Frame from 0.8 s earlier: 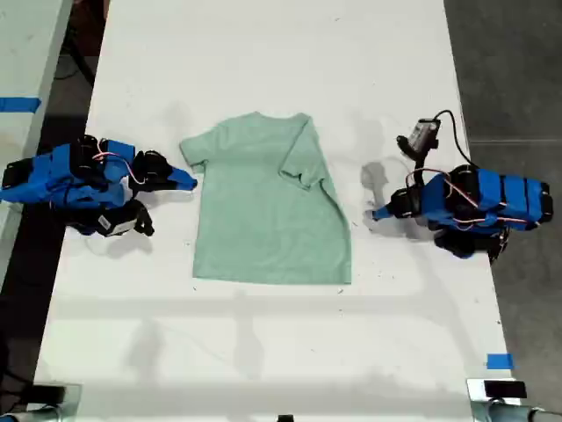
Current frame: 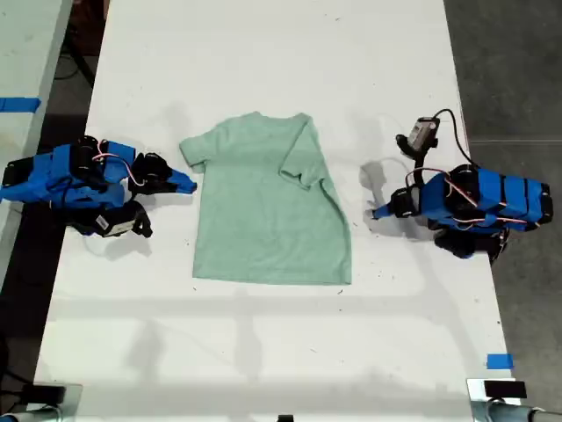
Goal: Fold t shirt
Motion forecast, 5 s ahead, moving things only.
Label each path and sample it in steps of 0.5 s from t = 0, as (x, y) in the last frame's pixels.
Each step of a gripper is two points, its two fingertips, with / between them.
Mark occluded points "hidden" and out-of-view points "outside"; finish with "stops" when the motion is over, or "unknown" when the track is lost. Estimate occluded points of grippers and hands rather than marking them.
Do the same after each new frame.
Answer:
robot's left gripper: (192, 194)/(192, 194) (179, 170)/(179, 170) (172, 137)/(186, 132) (175, 136)/(192, 132) (179, 147)/(195, 143) (184, 150)/(197, 147) (183, 152)/(184, 152) (208, 137)/(208, 137) (252, 160)/(256, 160) (241, 147)/(254, 146) (182, 148)/(192, 142)

